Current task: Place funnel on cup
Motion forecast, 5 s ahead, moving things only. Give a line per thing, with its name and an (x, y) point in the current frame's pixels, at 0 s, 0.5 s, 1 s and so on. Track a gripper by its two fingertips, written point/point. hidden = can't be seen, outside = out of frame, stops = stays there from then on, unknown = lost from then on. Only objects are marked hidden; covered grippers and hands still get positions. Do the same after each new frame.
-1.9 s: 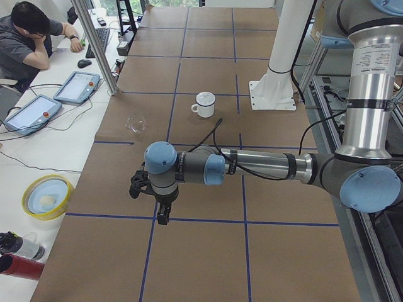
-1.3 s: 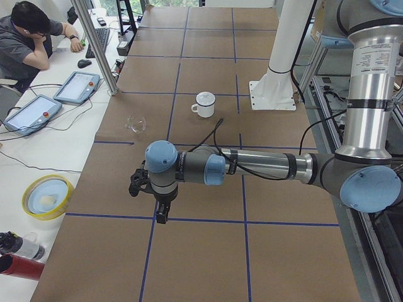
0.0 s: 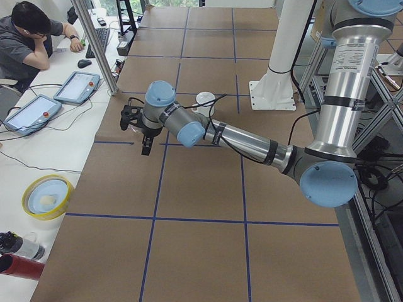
white round lid: (205, 98) (205, 98) (205, 98) (205, 98) (205, 98) (205, 98) (205, 98) (205, 97) (205, 96) (206, 107) (206, 121)
robot's left gripper: (147, 151)/(151, 132) (169, 116)/(168, 100) (190, 94)/(187, 82) (203, 96)/(200, 86) (204, 99)/(201, 89) (205, 100)/(202, 90) (205, 99)/(203, 92) (205, 98)/(204, 93) (206, 94)/(204, 90) (209, 88)/(208, 83) (211, 113)/(210, 108)

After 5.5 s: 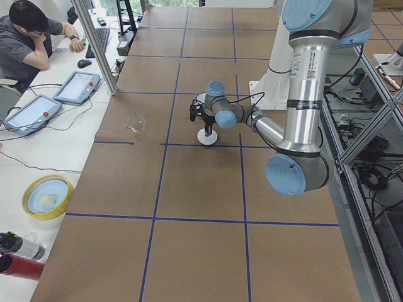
clear glass funnel: (136, 124) (136, 124) (136, 124) (136, 124) (136, 124) (136, 124) (136, 124) (136, 124) (136, 124) (136, 123) (135, 114)
robot's left gripper: (207, 138)/(207, 133) (207, 139)/(207, 133) (208, 140)/(207, 127) (199, 127)/(198, 114) (182, 114)/(176, 100) (164, 116)/(154, 102) (149, 119)/(138, 108) (138, 121)/(126, 111) (135, 124)/(123, 115) (130, 121)/(126, 118) (126, 107)/(126, 107)

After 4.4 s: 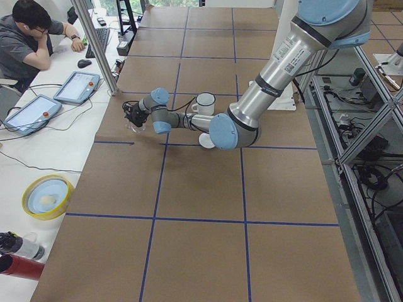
clear glass funnel: (136, 124) (135, 119) (133, 100) (154, 76) (179, 62) (199, 66) (204, 87) (206, 96) stops
robot's left gripper: (131, 123)/(125, 118) (127, 113)/(127, 112) (128, 91)/(127, 90) (146, 70)/(145, 69) (171, 51)/(171, 50) (194, 65)/(194, 64) (200, 87)/(200, 87) (201, 93)/(201, 93) stops

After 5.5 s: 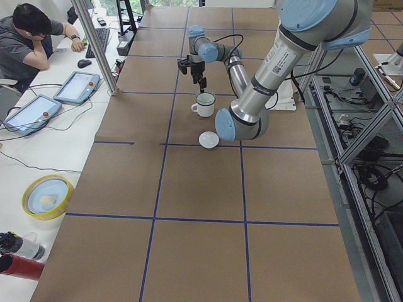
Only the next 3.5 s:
robot's left gripper: (202, 94)/(196, 86) (188, 94)/(186, 81) (168, 123)/(172, 107) (163, 189)/(171, 168) (183, 230)/(186, 206) (184, 232)/(187, 208) (182, 230)/(186, 206) (181, 228)/(185, 204)

